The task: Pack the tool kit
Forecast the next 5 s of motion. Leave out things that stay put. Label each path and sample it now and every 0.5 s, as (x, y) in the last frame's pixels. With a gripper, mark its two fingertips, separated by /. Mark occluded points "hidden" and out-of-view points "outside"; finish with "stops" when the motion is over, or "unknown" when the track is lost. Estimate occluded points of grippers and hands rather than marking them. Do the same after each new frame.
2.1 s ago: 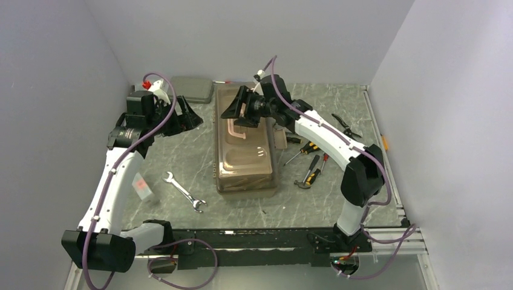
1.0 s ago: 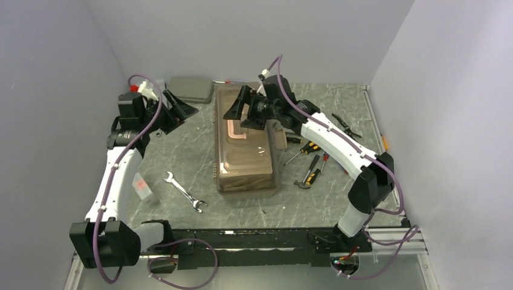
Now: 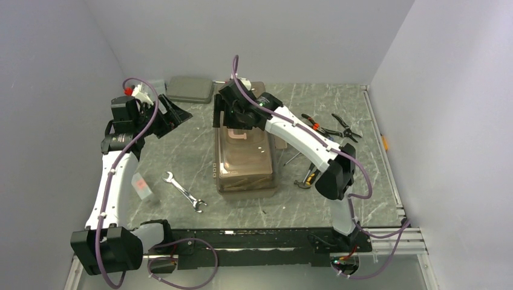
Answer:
robot's left gripper: (176, 124)/(190, 115) (177, 125)/(191, 115) (179, 125)/(192, 116) (179, 125)/(192, 116) (184, 127)/(197, 119) (194, 133)/(204, 125) (204, 133)/(214, 126) (204, 124)/(214, 116) (209, 121)/(218, 111) (210, 120)/(219, 110) (201, 122)/(210, 111)
robot's right gripper: (216, 124)/(237, 126) (215, 123)/(234, 126) (220, 119)/(235, 126) (216, 122)/(235, 125) (213, 124)/(233, 126) (211, 120)/(226, 126) (214, 117)/(225, 125) (213, 122)/(223, 131) (217, 122)/(226, 131) (216, 124)/(225, 132) (211, 123)/(227, 125)

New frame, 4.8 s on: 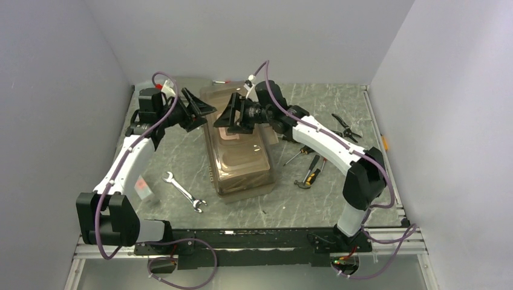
robot's left gripper: (206, 120)/(215, 109) (201, 126)/(210, 115) (206, 128)/(216, 118) (206, 127)/(215, 117) (206, 116)/(208, 114) (205, 114)/(207, 112) (214, 120)/(216, 119) (215, 127)/(217, 126) (213, 124)/(214, 123) (211, 140)/(213, 138) (214, 140)/(216, 139)
robot's right gripper: (215, 125)/(228, 130) (207, 129)/(225, 129) (208, 131)/(225, 131) (212, 126)/(224, 131) (215, 122)/(225, 129) (213, 121)/(221, 129) (203, 132)/(210, 140) (220, 124)/(234, 131) (221, 121)/(237, 129) (218, 121)/(234, 128) (221, 124)/(232, 130)

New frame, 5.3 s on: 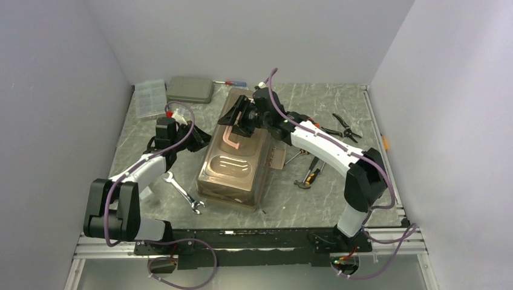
robot's left gripper: (215, 140)/(216, 139) (215, 140)/(216, 139) (209, 136)/(214, 133) (207, 127)/(215, 123) (220, 130)/(225, 125) (224, 131)/(229, 126) (231, 132)/(237, 126) (238, 131)/(241, 128) (238, 130)/(239, 130) (237, 128)/(239, 127) (234, 124)/(236, 123)
robot's right gripper: (219, 123)/(229, 130) (220, 127)/(226, 131) (224, 129)/(227, 133) (226, 133)/(229, 136) (226, 133)/(229, 137) (226, 134)/(229, 137) (226, 134)/(229, 138) (227, 134)/(231, 139) (243, 132)/(251, 137) (274, 130)/(284, 135) (278, 141)/(288, 146)

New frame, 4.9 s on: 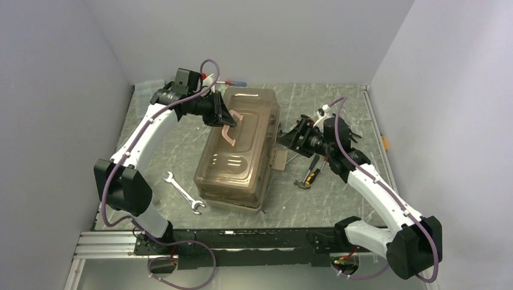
tan toolbox with translucent lid: (238, 149) (236, 148) (234, 147) (233, 146) (229, 145) (229, 145) (230, 144) (228, 143) (227, 142) (225, 141) (223, 140)
robot's left gripper: (235, 124)/(236, 123) (229, 121)/(230, 120) (225, 120)/(226, 119) (211, 114)/(218, 109) (203, 126)/(212, 120) (202, 126)/(213, 120) (195, 119)/(208, 113) (173, 118)/(191, 113) (172, 116)/(191, 112) (169, 111)/(190, 111) (175, 122)/(193, 118)
robot's right gripper: (279, 140)/(289, 145) (269, 141)/(279, 147) (260, 138)/(266, 143) (257, 137)/(262, 141) (252, 134)/(256, 138) (251, 133)/(255, 137) (251, 132)/(255, 136) (244, 126)/(247, 129) (233, 121)/(236, 124) (218, 116)/(220, 119) (205, 112)/(208, 115)

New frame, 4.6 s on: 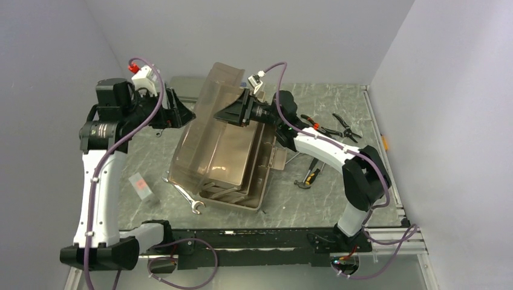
tan toolbox with translucent lid: (224, 141) (222, 140) (218, 140) (214, 140) (213, 141) (219, 142) (224, 142) (221, 142) (221, 142) (220, 140) (218, 134)
robot's left gripper: (174, 114)/(194, 114) (172, 122)/(190, 118) (165, 127)/(179, 118) (165, 128)/(177, 120) (156, 132)/(168, 122) (155, 144)/(166, 132) (157, 152)/(168, 138) (144, 148)/(157, 132) (140, 156)/(158, 143) (147, 171)/(162, 154) (131, 151)/(148, 133)
robot's right gripper: (214, 115)/(217, 118) (202, 111)/(205, 114) (196, 112)/(202, 117) (234, 101)/(243, 105) (272, 146)/(286, 151) (271, 151)/(286, 154) (273, 147)/(289, 148) (279, 153)/(298, 154) (278, 178)/(290, 179) (281, 175)/(281, 175) (280, 161)/(281, 161)

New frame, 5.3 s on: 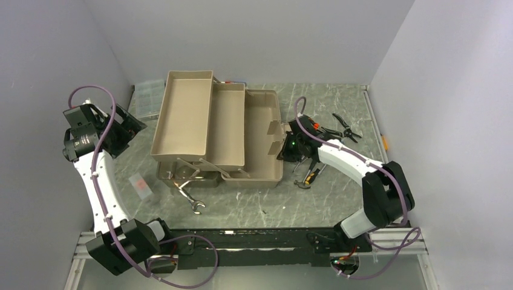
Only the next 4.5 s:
long yellow and black screwdriver: (306, 156) (306, 156) (306, 156) (306, 156) (307, 156) (308, 155) (307, 139) (309, 121) (314, 119) (316, 120)
robot's left gripper: (128, 144)/(144, 125) (131, 135)/(148, 118) (148, 115)/(170, 105) (200, 127)/(220, 133) (188, 132)/(210, 146) (184, 133)/(207, 146) stops
robot's right gripper: (279, 157)/(280, 157) (275, 138)/(286, 143) (306, 128)/(318, 135) (314, 135)/(325, 142) (309, 136)/(318, 141) (313, 137)/(318, 140) (316, 120)/(320, 123) (312, 104)/(316, 106) (314, 102)/(316, 103) (318, 107)/(337, 118)

